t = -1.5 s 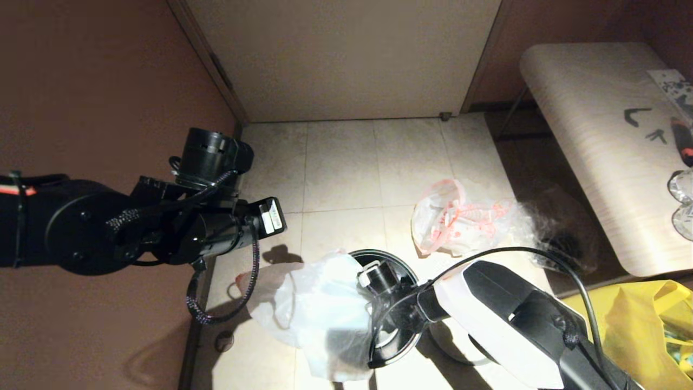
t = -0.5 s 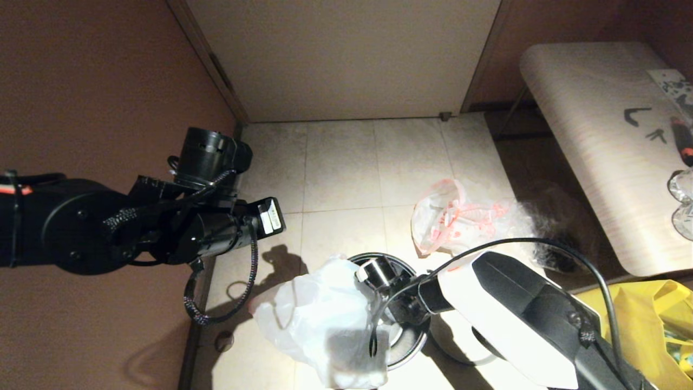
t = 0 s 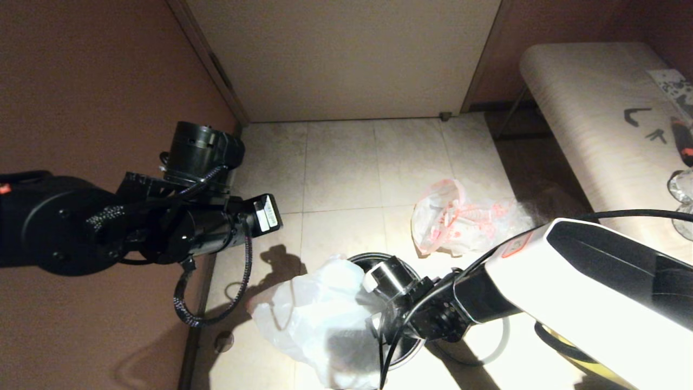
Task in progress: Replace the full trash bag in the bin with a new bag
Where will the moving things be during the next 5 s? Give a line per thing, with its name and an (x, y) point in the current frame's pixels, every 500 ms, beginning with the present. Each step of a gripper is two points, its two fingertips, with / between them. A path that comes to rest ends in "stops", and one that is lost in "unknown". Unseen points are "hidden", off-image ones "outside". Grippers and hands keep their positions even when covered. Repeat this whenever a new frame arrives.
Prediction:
white plastic bag with red print: (324, 321) (325, 319) (325, 318) (326, 317) (328, 313) (331, 307) (332, 307) (329, 307) (321, 307) (315, 308) (310, 311)
robot's left gripper: (263, 220)/(264, 220) (264, 226)/(265, 225) (271, 234)/(272, 234) (275, 240)/(276, 240) (277, 242)/(278, 242) (278, 243)/(278, 243) (278, 244)/(279, 243) (279, 246)/(280, 246) (280, 250)/(281, 249) (278, 244)/(279, 244) (272, 234)/(273, 233)
robot's right gripper: (372, 325)/(408, 309) (380, 340)/(382, 339) (381, 382)/(393, 377) (355, 386)/(390, 374) (349, 376)/(391, 363) (355, 368)/(378, 361) (365, 364)/(366, 364) (373, 335)/(373, 334) (375, 294)/(376, 294) (383, 285)/(383, 284) (388, 289)/(388, 289)

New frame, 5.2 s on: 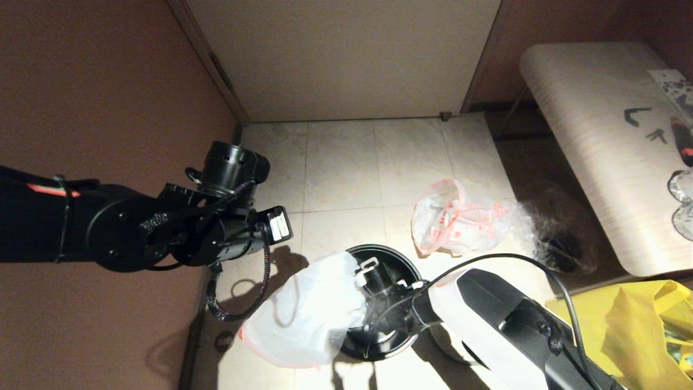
white plastic bag with red print: (307, 312) (307, 310) (314, 307) (321, 307) (323, 307) (325, 306) (327, 306) (330, 306) (333, 307) (337, 308) (341, 310)
robot's left gripper: (271, 232)/(272, 232) (267, 230)/(267, 230) (261, 249)/(261, 249) (245, 315)/(246, 315) (256, 322)/(275, 324) (260, 316)/(290, 336) (274, 303)/(306, 326) (296, 313)/(305, 320) (300, 318)/(301, 318) (349, 307)/(350, 308) (400, 269)/(401, 270)
robot's right gripper: (387, 288)/(387, 288) (374, 289)/(390, 280) (377, 304)/(410, 288) (390, 288)/(416, 279) (408, 271)/(409, 270) (410, 265)/(411, 264) (408, 252)/(409, 252) (410, 244)/(411, 244) (418, 238)/(419, 238) (457, 210)/(458, 210) (515, 181)/(516, 181)

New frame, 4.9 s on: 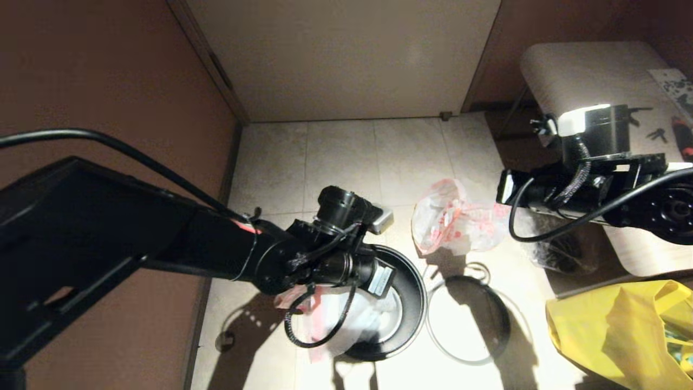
white plastic bag with red print: (340, 310) (345, 311) (350, 313) (353, 314) (354, 312) (364, 305) (357, 306) (354, 307) (356, 306) (351, 305) (349, 297)
robot's left gripper: (387, 271)/(388, 272) (429, 266)/(430, 267) (449, 270)/(451, 271) (436, 262)/(464, 277) (390, 257)/(419, 269) (319, 321)/(320, 321) (309, 319)/(310, 319) (307, 323)/(307, 323) (307, 321)/(307, 321) (305, 324)/(305, 324) (303, 330)/(304, 329)
robot's right gripper: (503, 186)/(503, 186) (540, 169)/(541, 169) (549, 163)/(550, 163) (552, 168)/(553, 168) (550, 185)/(551, 186) (476, 267)/(477, 267) (421, 302)/(451, 303) (409, 313)/(455, 313) (405, 332)/(457, 327) (411, 305)/(442, 303) (421, 259)/(422, 259)

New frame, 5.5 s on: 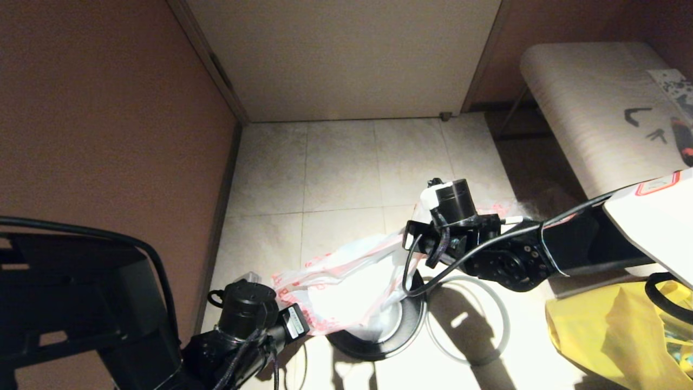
white plastic bag with red print: (348, 286) (347, 286) (347, 285) (347, 285) (348, 290) (350, 296) (350, 299) (345, 288) (339, 278) (334, 270) (330, 269)
black round trash bin: (372, 302) (372, 302) (372, 302) (372, 302) (372, 302) (371, 302) (370, 301) (364, 296) (358, 290) (352, 284) (345, 277)
robot's left gripper: (297, 314)/(297, 314) (299, 326)/(299, 326) (293, 329)/(303, 324) (282, 341)/(312, 327) (291, 329)/(314, 320) (302, 324)/(303, 324) (305, 337)/(305, 337) (305, 326)/(305, 326) (291, 296)/(292, 296) (287, 292)/(288, 291) (295, 314)/(296, 313)
robot's right gripper: (418, 232)/(419, 232) (415, 226)/(415, 227) (415, 228)/(416, 228) (414, 225)/(415, 225) (415, 221)/(416, 222) (430, 257)/(431, 257) (436, 286)/(437, 286) (421, 280)/(422, 280) (400, 246)/(400, 246) (400, 245)/(400, 245) (410, 281)/(411, 281)

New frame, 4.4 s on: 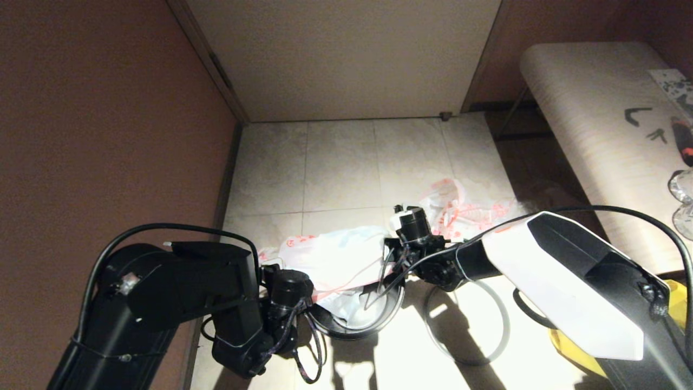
white plastic bag with red print: (335, 270) (331, 269) (326, 268) (324, 266) (328, 273) (331, 279) (332, 284) (332, 279) (331, 274) stops
black round trash bin: (353, 285) (346, 278) (339, 272) (335, 266) (337, 271) (337, 272) (338, 272) (337, 267) (337, 264) stops
robot's left gripper: (287, 290)/(288, 290) (295, 311)/(296, 311) (293, 318)/(294, 318) (282, 295)/(283, 294) (283, 305)/(284, 305) (278, 307)/(279, 307) (278, 314)/(279, 314) (272, 305)/(273, 304) (277, 304)/(278, 304) (271, 295)/(272, 295) (258, 309)/(280, 305)
robot's right gripper: (398, 241)/(398, 241) (411, 277)/(412, 277) (399, 271)/(400, 271) (384, 251)/(385, 251) (398, 279)/(398, 279) (402, 278)/(402, 278) (401, 290)/(402, 290) (402, 269)/(403, 269) (398, 273)/(399, 272) (402, 262)/(403, 261) (400, 263)/(400, 263)

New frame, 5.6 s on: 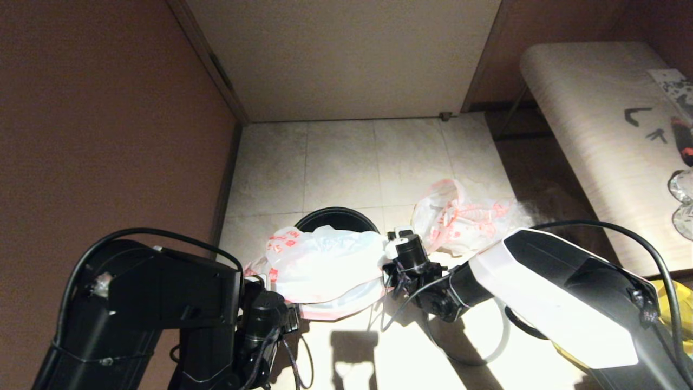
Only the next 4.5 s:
white plastic bag with red print: (325, 271) (327, 269) (327, 269) (332, 264) (335, 261) (336, 259) (338, 256) stops
black round trash bin: (337, 261) (341, 256) (341, 256) (341, 255) (344, 253) (347, 251) (350, 249) (352, 251) (348, 248) (346, 245)
robot's left gripper: (255, 309)/(294, 302) (266, 299)/(306, 290) (272, 294)/(314, 284) (287, 282)/(327, 272) (299, 273)/(319, 268) (305, 265)/(310, 264) (303, 260)/(308, 259) (302, 256)/(306, 254) (296, 252)/(300, 250) (296, 252)/(300, 251)
robot's right gripper: (399, 261)/(400, 261) (399, 261)/(400, 261) (399, 261)/(400, 261) (401, 255)/(402, 255) (401, 250)/(402, 250) (402, 249)/(403, 249) (391, 262)/(414, 259) (379, 272)/(414, 270) (382, 292)/(423, 287) (372, 288)/(414, 285)

